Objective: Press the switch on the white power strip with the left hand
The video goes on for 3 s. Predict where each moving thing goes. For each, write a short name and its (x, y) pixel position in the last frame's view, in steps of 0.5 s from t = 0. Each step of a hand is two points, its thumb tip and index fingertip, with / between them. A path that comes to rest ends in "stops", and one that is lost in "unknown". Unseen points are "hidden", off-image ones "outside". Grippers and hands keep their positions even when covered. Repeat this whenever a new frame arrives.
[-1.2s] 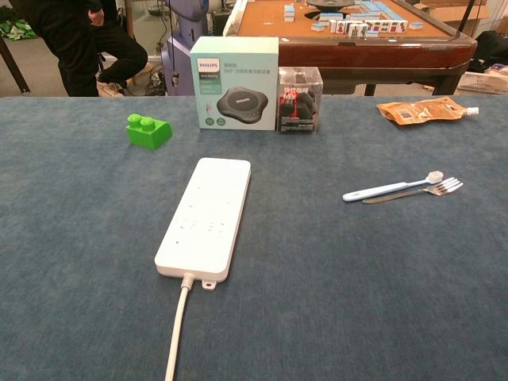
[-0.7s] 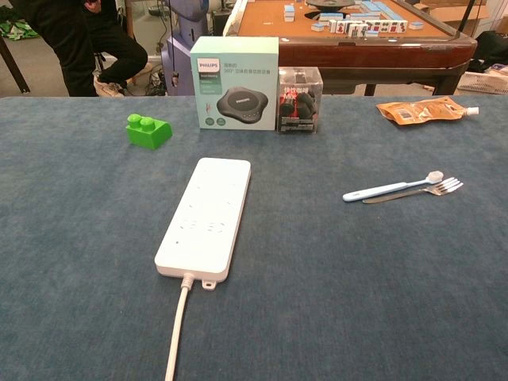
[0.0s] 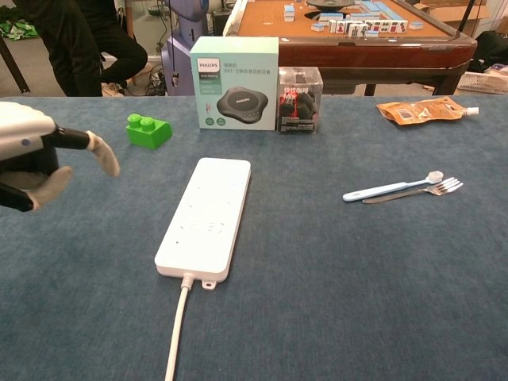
left robot hand: (69, 169)/(117, 174) (131, 209)/(171, 221) (143, 219)/(178, 230) (150, 224)/(185, 235) (157, 229)/(191, 239) (161, 234)/(194, 244) (160, 237)/(195, 246)

